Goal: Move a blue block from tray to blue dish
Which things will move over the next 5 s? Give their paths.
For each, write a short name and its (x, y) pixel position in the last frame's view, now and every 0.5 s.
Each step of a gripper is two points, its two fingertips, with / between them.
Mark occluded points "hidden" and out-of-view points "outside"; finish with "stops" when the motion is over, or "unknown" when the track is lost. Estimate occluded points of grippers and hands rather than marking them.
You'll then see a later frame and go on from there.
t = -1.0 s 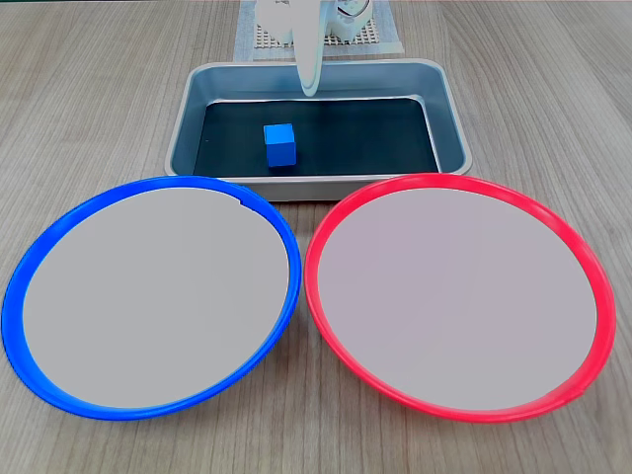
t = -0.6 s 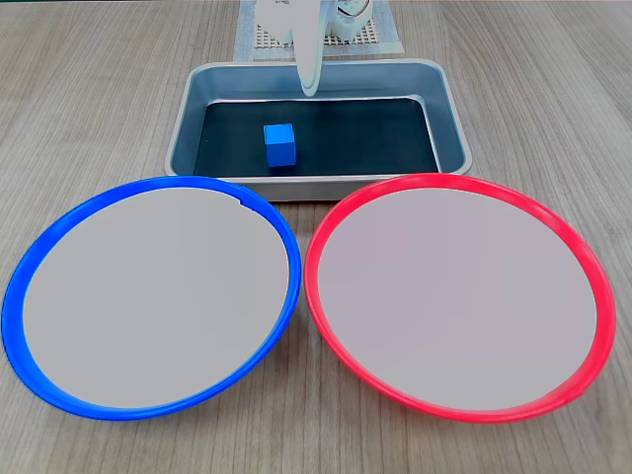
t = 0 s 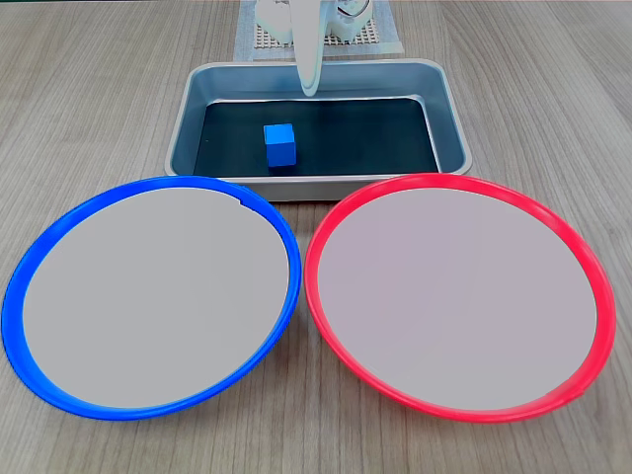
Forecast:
blue block: (279, 145) (279, 145) (279, 144) (279, 142) (284, 101) hidden (136, 229) (166, 311) (184, 329) stops
white robot gripper: (308, 86)/(310, 95) outside outside (285, 158)/(283, 137) (296, 116)/(294, 101) outside (150, 243)/(156, 225) (157, 296)/(168, 264) (135, 267)/(159, 227) outside (288, 86)/(291, 95)

